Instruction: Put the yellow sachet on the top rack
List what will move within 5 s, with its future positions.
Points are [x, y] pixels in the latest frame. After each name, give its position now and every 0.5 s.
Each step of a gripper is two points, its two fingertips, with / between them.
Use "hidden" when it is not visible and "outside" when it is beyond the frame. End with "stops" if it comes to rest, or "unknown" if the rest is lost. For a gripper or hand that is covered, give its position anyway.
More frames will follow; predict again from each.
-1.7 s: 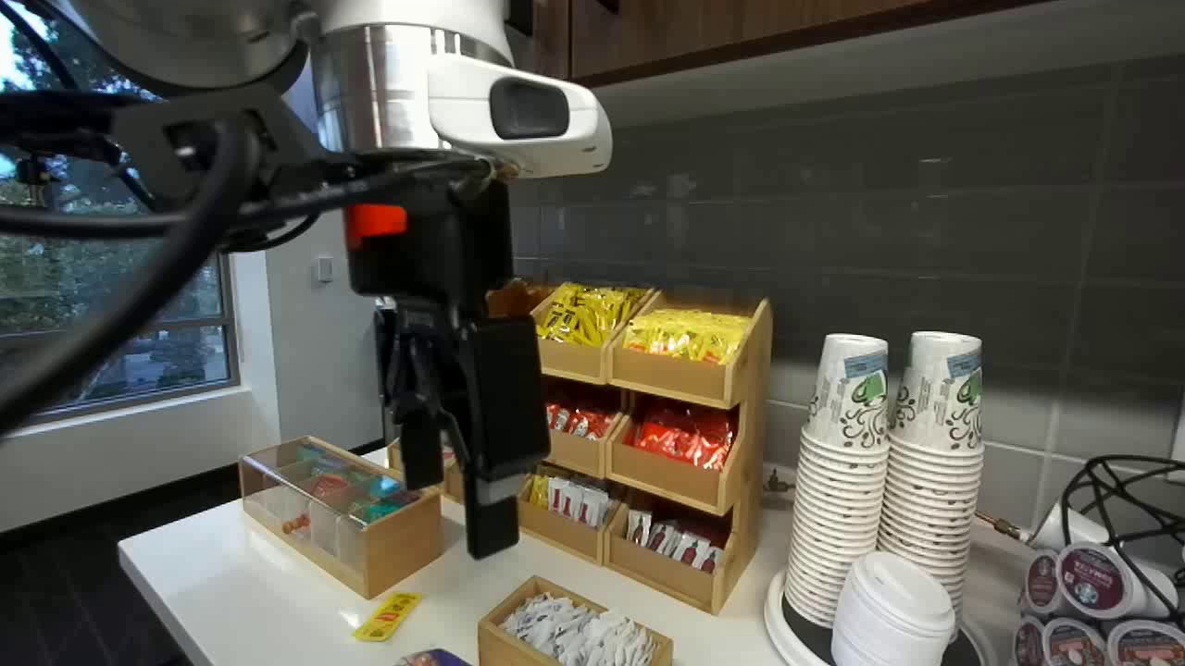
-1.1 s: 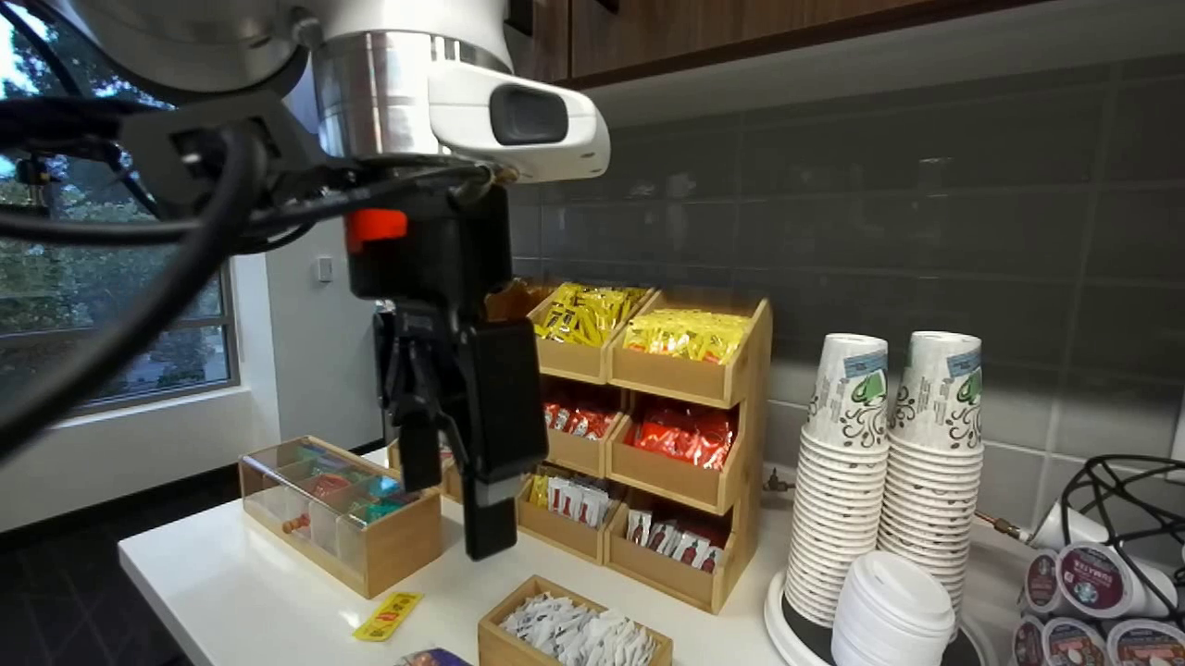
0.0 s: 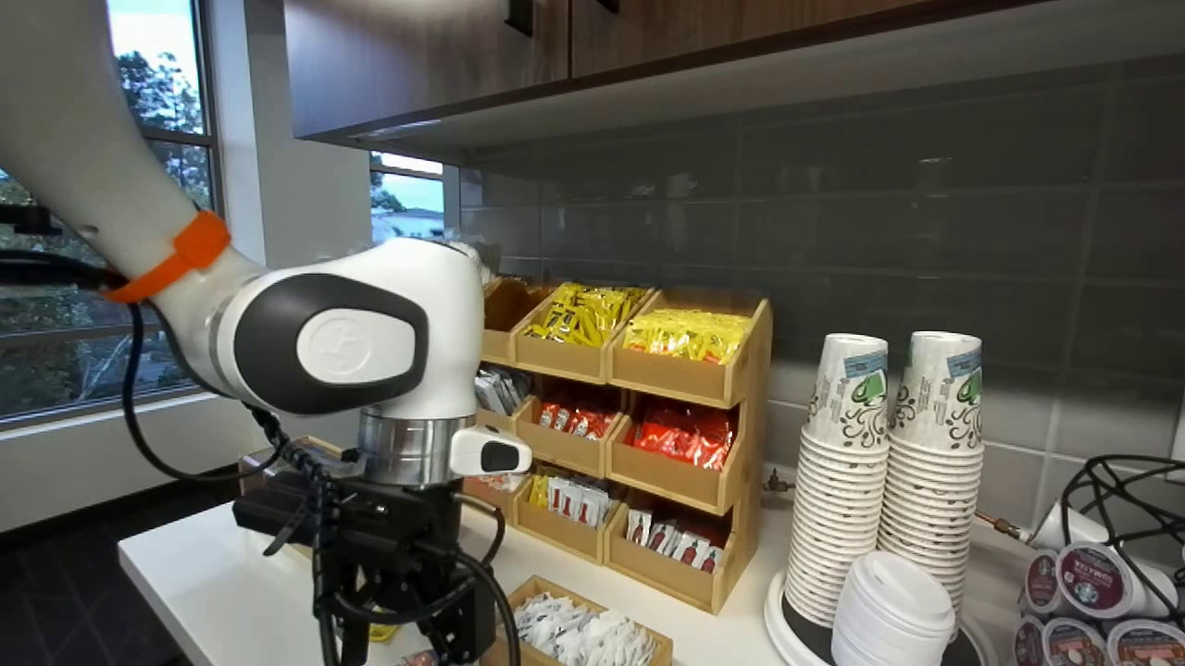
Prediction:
gripper: outside outside [434, 647]/[353, 644] [433, 642]/[352, 638] [431, 617]/[353, 609] [423, 601]/[345, 598] [429, 599]/[351, 602] [429, 607]/[353, 613] [413, 624]/[370, 628] [412, 628]/[366, 632] [395, 618]/[388, 618]

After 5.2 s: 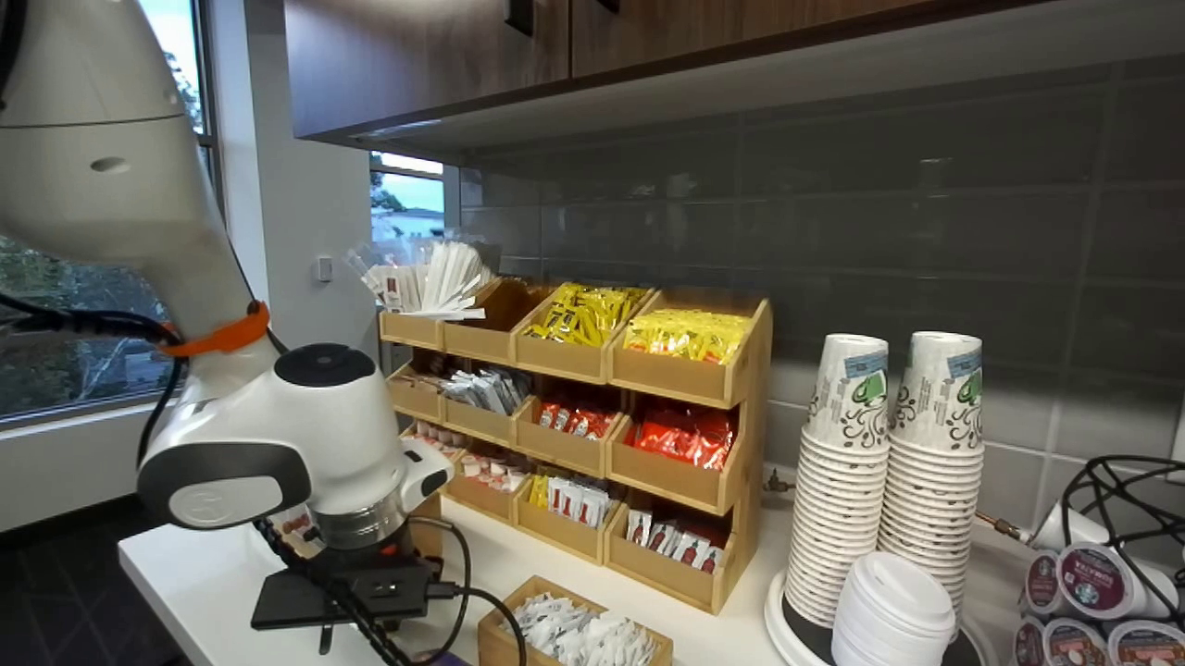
yellow sachet: [387, 616] [391, 619] [394, 618] [394, 618] [394, 618] [391, 619] [388, 621] [408, 599] [445, 533] [489, 447] [519, 389]
gripper: [394, 622]/[394, 622] [405, 623]/[404, 623] [428, 585]/[422, 585] [432, 609]/[380, 613] [428, 618]/[350, 622] [417, 621]/[361, 625] [395, 617]/[384, 618] [413, 606]/[411, 606] [451, 548]/[450, 548] [490, 461]/[489, 461] [510, 415]/[509, 415]

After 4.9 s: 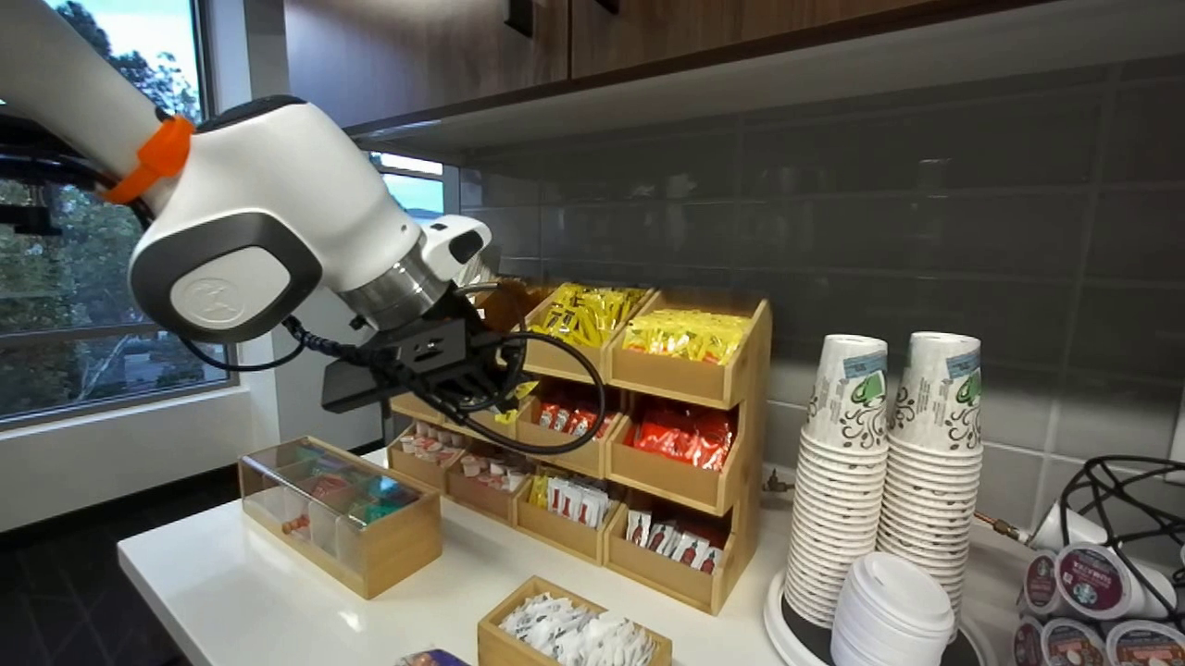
yellow sachet: [513, 400] [538, 361] [563, 327] [595, 322] [627, 317] [654, 314] [666, 320] [677, 322] [677, 326] [670, 327] [661, 327]
gripper: [513, 410]/[513, 410] [515, 408]/[514, 408] [553, 333]/[552, 333] [600, 300]/[600, 301] [643, 308]/[642, 308] [638, 324]/[637, 325] [648, 319]/[648, 320] [672, 326]/[671, 326] [658, 326]/[657, 326] [661, 325]/[650, 329] [673, 309]/[628, 325]

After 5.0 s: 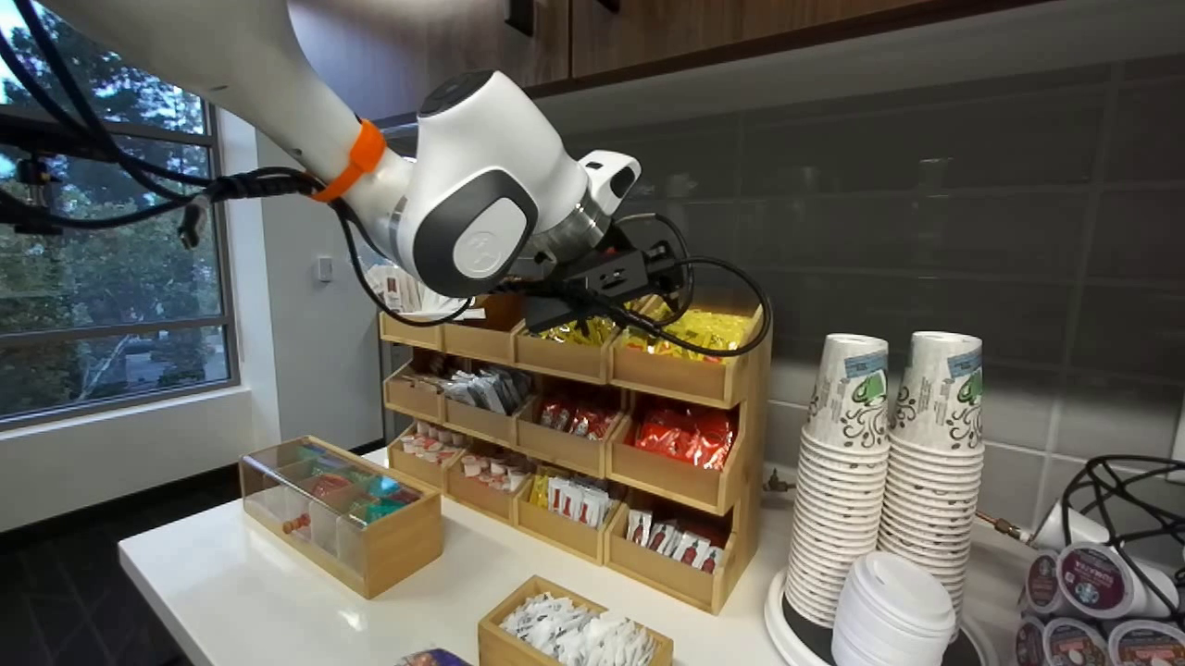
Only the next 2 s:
gripper: [673, 309]/[628, 325] [674, 300]/[613, 320] [685, 313]/[618, 329] [638, 322]/[571, 329] [597, 348]/[533, 344]

